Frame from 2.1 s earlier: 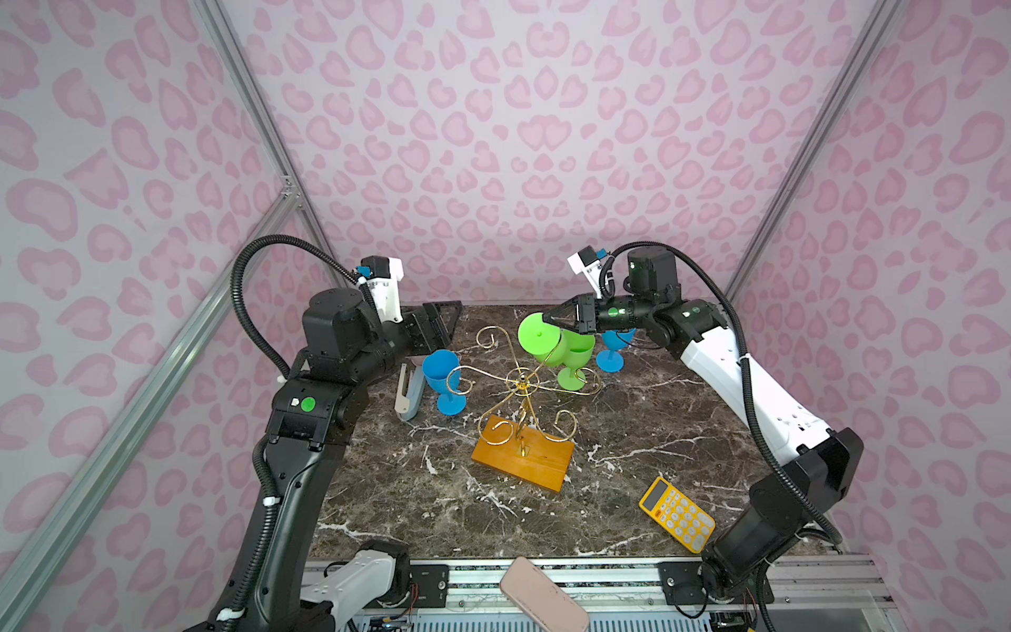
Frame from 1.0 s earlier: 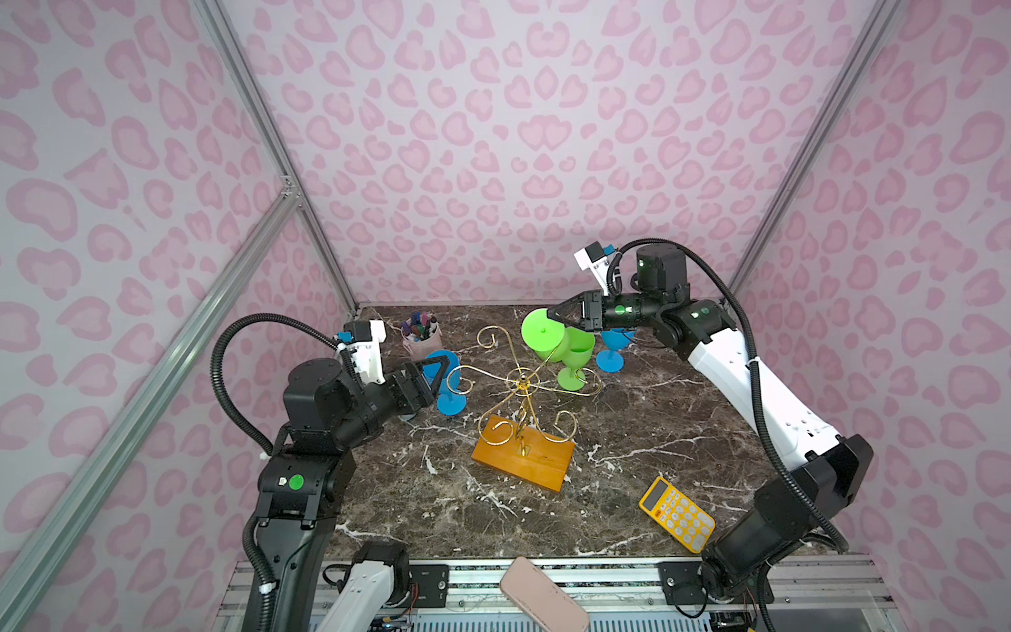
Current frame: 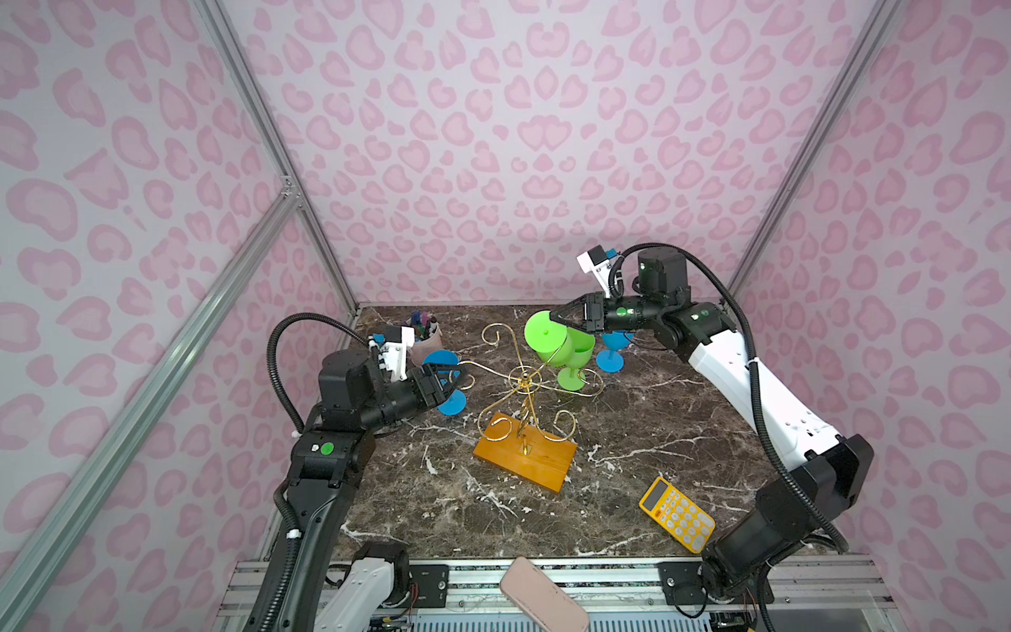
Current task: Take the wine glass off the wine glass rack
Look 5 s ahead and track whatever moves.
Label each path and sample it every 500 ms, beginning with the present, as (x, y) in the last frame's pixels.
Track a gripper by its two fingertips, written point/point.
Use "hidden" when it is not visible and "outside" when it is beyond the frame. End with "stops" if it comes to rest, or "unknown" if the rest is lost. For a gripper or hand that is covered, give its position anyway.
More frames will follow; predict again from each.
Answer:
green plastic wine glass: (551, 340) (551, 341) (552, 339) (555, 337) (556, 341) (548, 344) (536, 335) (545, 315) (571, 296) (579, 286) (579, 279)
left gripper: (460, 367)/(460, 371) (458, 365)/(458, 369) (458, 363)/(458, 368) (458, 363)/(458, 368) (460, 363)/(460, 367) (461, 362)/(461, 367) (461, 362)/(461, 367) (457, 359)/(458, 364) (448, 352)/(452, 360) (465, 331)/(469, 339) (491, 305)/(494, 313)
right gripper: (550, 311)/(550, 318) (550, 313)/(550, 319) (553, 311)/(553, 317) (559, 310)/(559, 316) (560, 314)/(560, 320) (552, 317)/(552, 323) (540, 307)/(540, 314) (551, 286)/(551, 293) (580, 266)/(580, 272) (588, 258)/(588, 265) (589, 255)/(589, 261)

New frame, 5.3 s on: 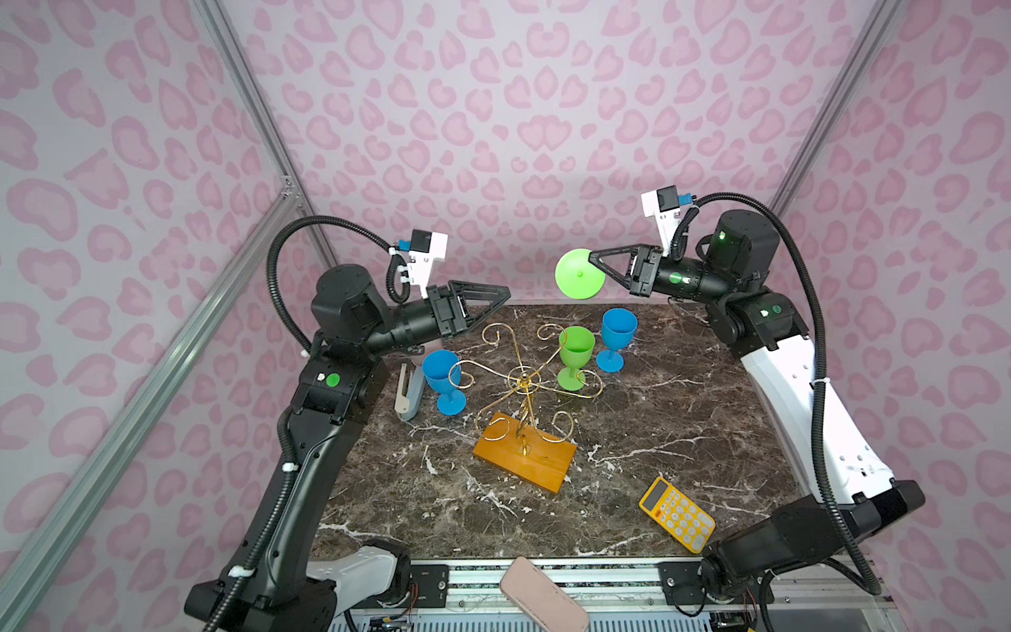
green plastic wine glass: (580, 275) (560, 280) (554, 287) (553, 283) (554, 278) (558, 262) (564, 256) (564, 255) (564, 254) (566, 254) (578, 252)
left gripper: (509, 288)/(510, 295) (538, 276)/(538, 283) (550, 276)/(550, 283) (551, 276)/(551, 283) (550, 272)/(550, 279) (550, 253)/(550, 260) (552, 243)/(552, 249) (553, 240)/(553, 246) (554, 239)/(554, 245) (552, 237)/(552, 246) (545, 231)/(549, 250)
right gripper: (589, 253)/(589, 259) (568, 256)/(568, 263) (562, 264)/(562, 270) (561, 261)/(561, 267) (575, 263)/(570, 274) (631, 279)/(605, 311) (627, 279)/(592, 325) (602, 262)/(568, 301) (587, 251)/(553, 283) (587, 249)/(553, 276) (597, 252)/(562, 276)

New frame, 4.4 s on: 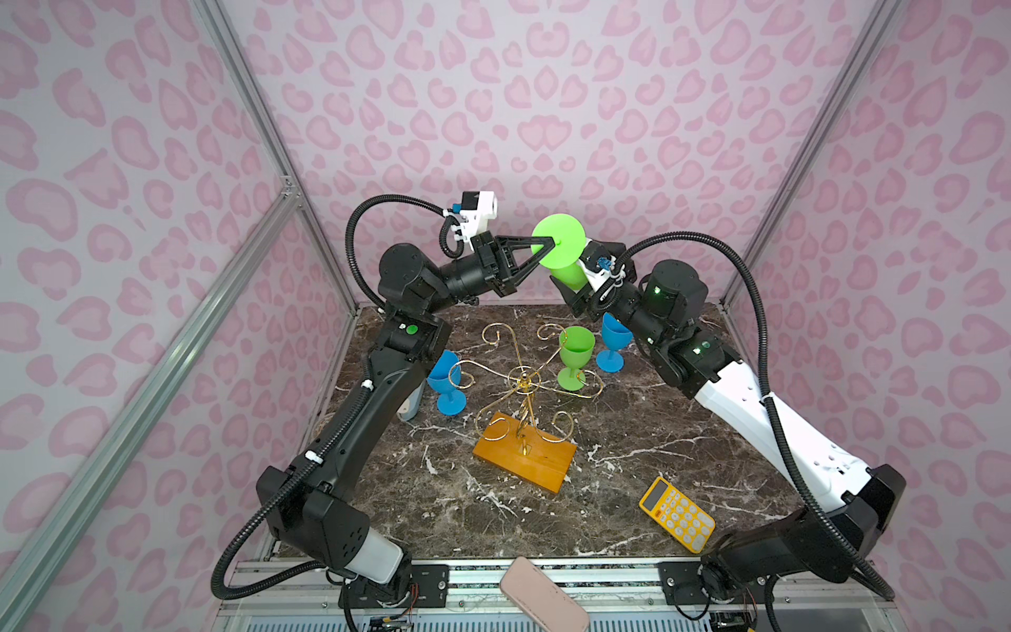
green plastic wine glass: (564, 254) (575, 252) (583, 247) (578, 258) (566, 276) (556, 285) (549, 288) (546, 289) (548, 287) (558, 280) (552, 259)
left gripper: (553, 239)/(553, 245) (547, 232)/(550, 249) (525, 239)/(536, 254) (500, 255)/(526, 272) (505, 265)/(531, 289) (516, 266)/(535, 286) (519, 264)/(534, 278) (519, 262)/(530, 272) (517, 258)/(526, 264) (518, 250)/(525, 255) (496, 238)/(503, 241)
right gripper: (584, 248)/(551, 276) (595, 251)/(561, 276) (600, 250)/(570, 275) (596, 263)/(572, 288) (585, 283)/(565, 305) (574, 292)/(557, 313) (567, 295)/(551, 316) (563, 295)/(547, 318) (566, 294)/(548, 317) (581, 286)/(558, 311) (647, 261)/(615, 282)

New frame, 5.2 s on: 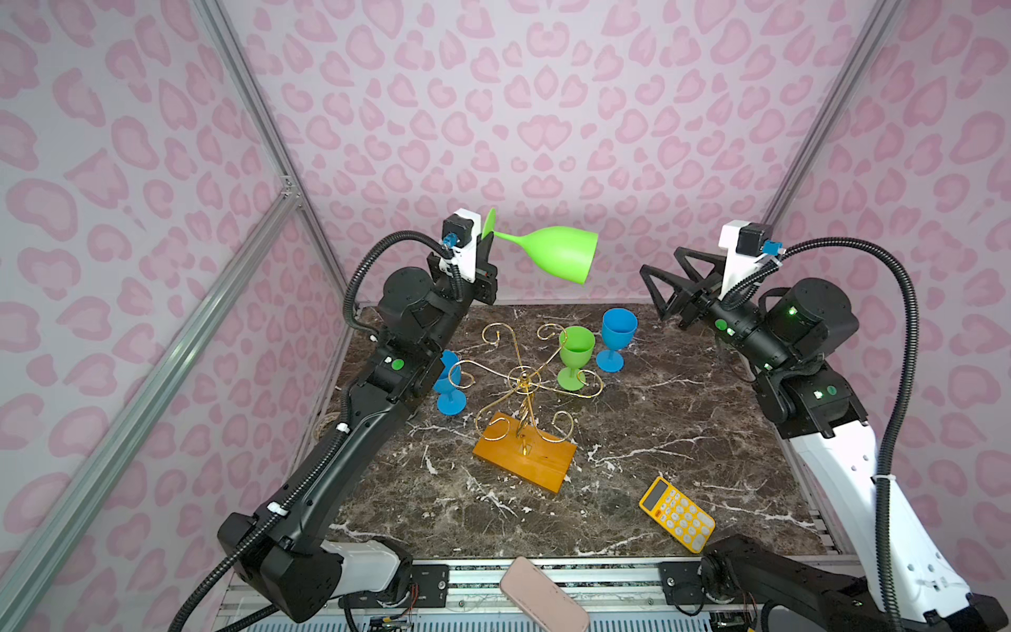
green plastic wine glass: (548, 250) (544, 245) (547, 246) (577, 245) (624, 243) (661, 282) (654, 358) (628, 369) (614, 376) stops
left gripper: (485, 232)/(493, 235) (483, 236)/(489, 237) (487, 237)/(493, 239) (472, 237)/(492, 243) (444, 237)/(489, 247) (392, 245)/(457, 262) (346, 295)/(417, 305) (324, 313)/(398, 321) (322, 332)/(395, 332) (331, 341)/(398, 341) (391, 379)/(424, 378)
right gripper: (678, 250)/(641, 269) (638, 242)/(625, 250) (604, 241)/(596, 250) (615, 239)/(609, 248) (654, 238)/(650, 245) (686, 273)/(683, 280) (670, 337)/(671, 347) (634, 346)/(637, 357) (618, 352)/(624, 362) (618, 338)/(627, 355) (649, 355)/(653, 379)

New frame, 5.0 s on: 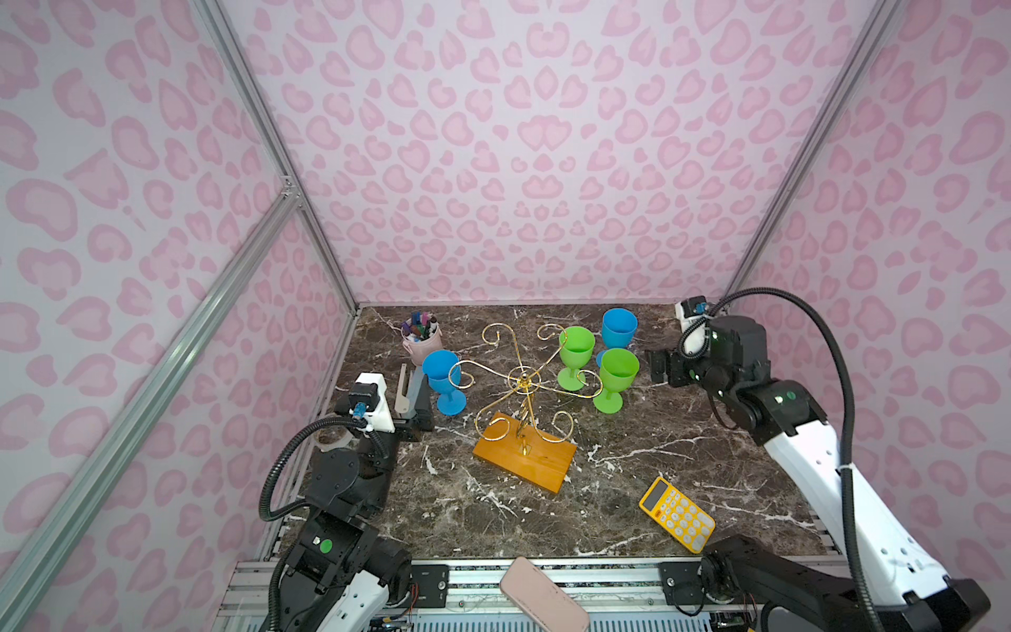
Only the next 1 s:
left gripper: (390, 376)/(423, 374) (401, 416)/(436, 422) (394, 423)/(426, 428)
right gripper: (648, 352)/(652, 376) (671, 397)/(667, 416) (660, 402)/(658, 418)

